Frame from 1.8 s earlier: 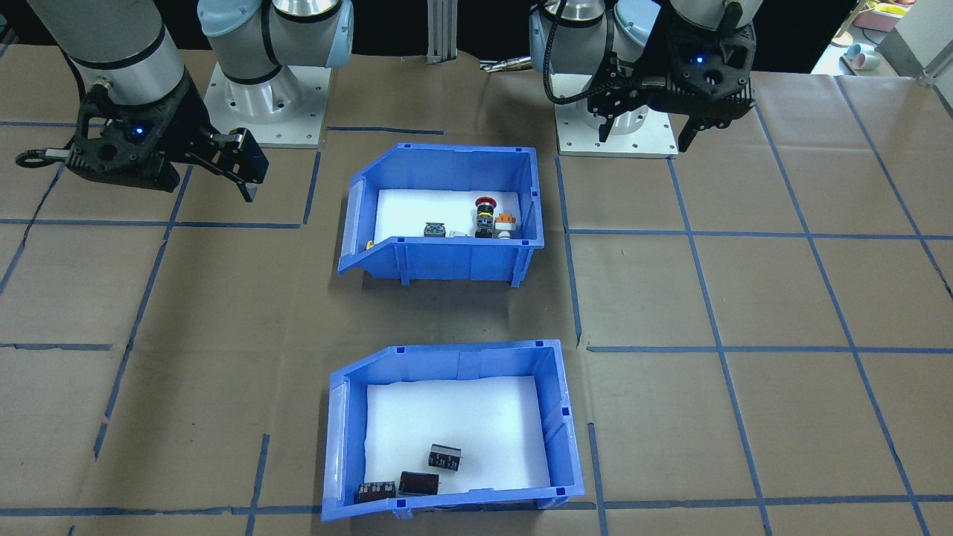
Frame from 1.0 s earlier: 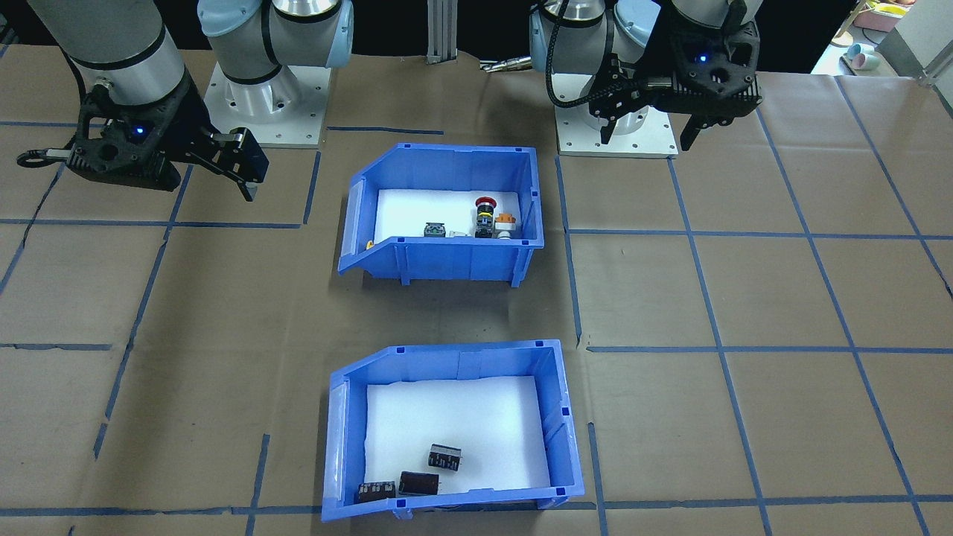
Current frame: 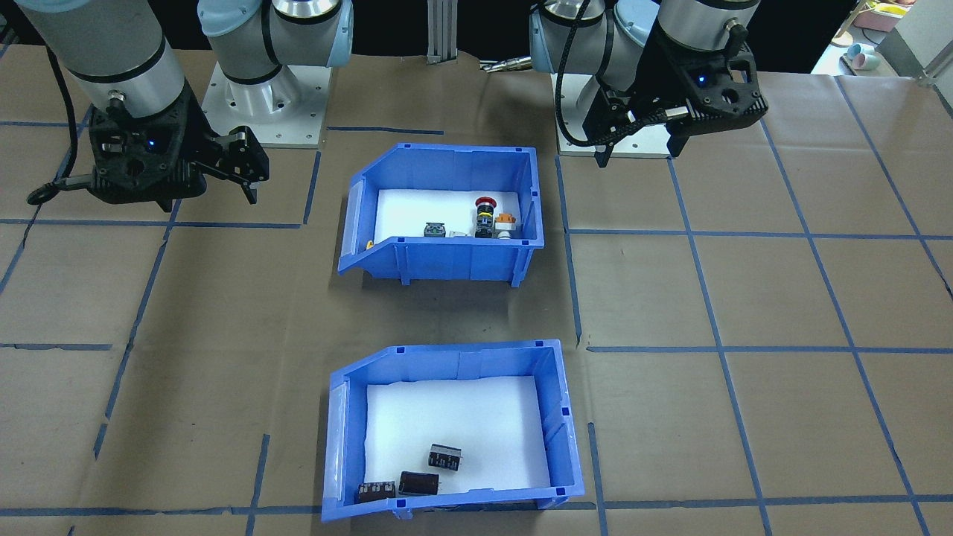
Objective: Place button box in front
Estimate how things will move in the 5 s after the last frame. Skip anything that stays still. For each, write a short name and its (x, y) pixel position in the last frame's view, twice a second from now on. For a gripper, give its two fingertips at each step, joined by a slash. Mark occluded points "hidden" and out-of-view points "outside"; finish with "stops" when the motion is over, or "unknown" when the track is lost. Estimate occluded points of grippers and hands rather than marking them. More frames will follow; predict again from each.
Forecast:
blue bin with push buttons: (445, 214) (445, 214) (445, 214) (445, 214) (445, 214) (445, 214) (457, 207) (470, 199) (482, 192) (502, 247) (508, 317)
blue bin with black capacitors: (451, 429) (451, 429) (451, 429) (451, 429) (451, 429) (451, 429) (405, 441) (356, 453) (308, 466) (207, 427) (123, 380)
left gripper: (167, 210)/(253, 204) (238, 277)/(292, 276) (309, 344)/(332, 348) (369, 372)/(381, 373) (426, 387)/(435, 384) (483, 401)/(488, 394) (435, 411)/(440, 403) (383, 421)/(388, 413) (331, 431)/(335, 422) (209, 385)/(216, 377) (106, 332)/(115, 325)
right gripper: (602, 167)/(673, 156) (556, 159)/(598, 151) (510, 152)/(523, 146) (492, 152)/(497, 145) (483, 153)/(487, 146) (474, 155)/(477, 147) (481, 153)/(484, 146) (489, 150)/(493, 144) (496, 148)/(501, 142) (519, 199)/(524, 192) (531, 266)/(537, 259)

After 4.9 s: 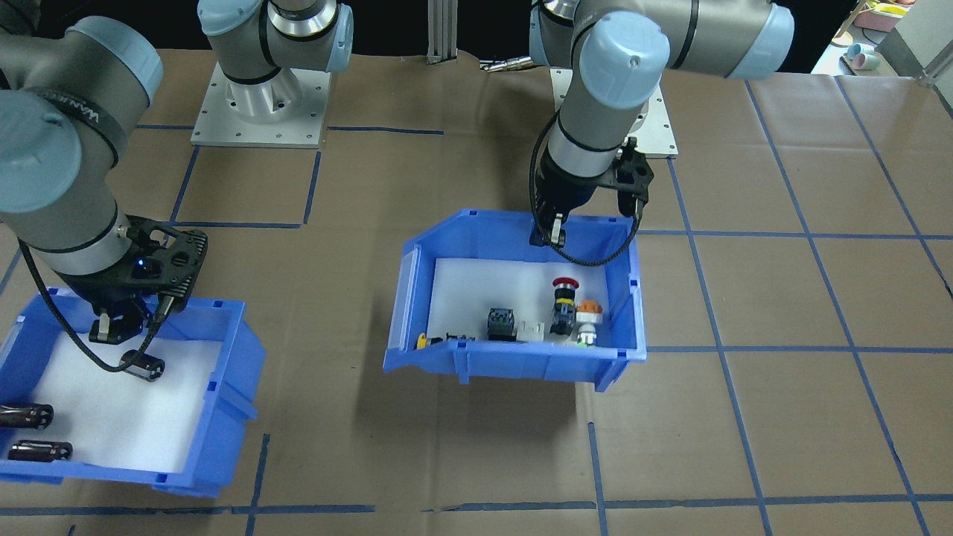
blue bin with push buttons: (518, 298) (465, 394) (452, 412) (445, 419) (438, 426) stops
blue bin with black capacitors: (121, 390) (130, 340) (139, 314) (148, 293) (161, 270) (220, 242) (280, 237) (340, 233) (379, 232) (390, 235) (390, 235)
left gripper: (104, 342)/(113, 335) (115, 292)/(122, 284) (127, 266)/(134, 258) (140, 243)/(147, 235) (157, 220)/(163, 212) (224, 195)/(228, 187) (289, 191)/(293, 184) (355, 189)/(357, 181) (396, 189)/(398, 182) (406, 194)/(407, 186) (384, 202)/(389, 195)
right gripper: (539, 246)/(545, 238) (498, 349)/(502, 341) (490, 368)/(495, 359) (486, 375)/(491, 367) (489, 373)/(496, 365) (577, 268)/(586, 260) (610, 217)/(646, 212) (640, 169)/(704, 166) (652, 147)/(732, 146) (643, 159)/(721, 159) (643, 158)/(721, 159)

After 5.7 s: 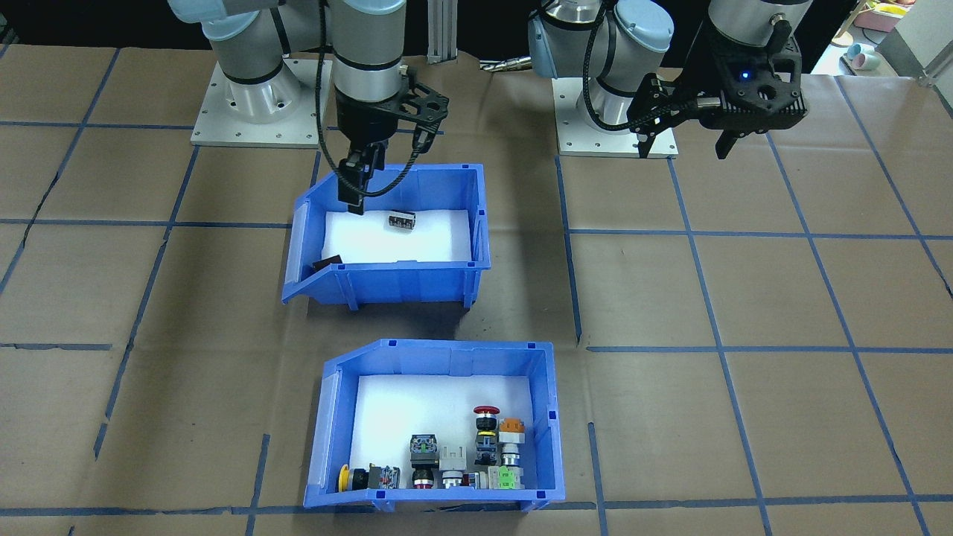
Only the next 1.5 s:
left gripper: (351, 213)/(362, 207) (260, 213)/(305, 209) (168, 213)/(247, 211) (164, 194)/(243, 203)

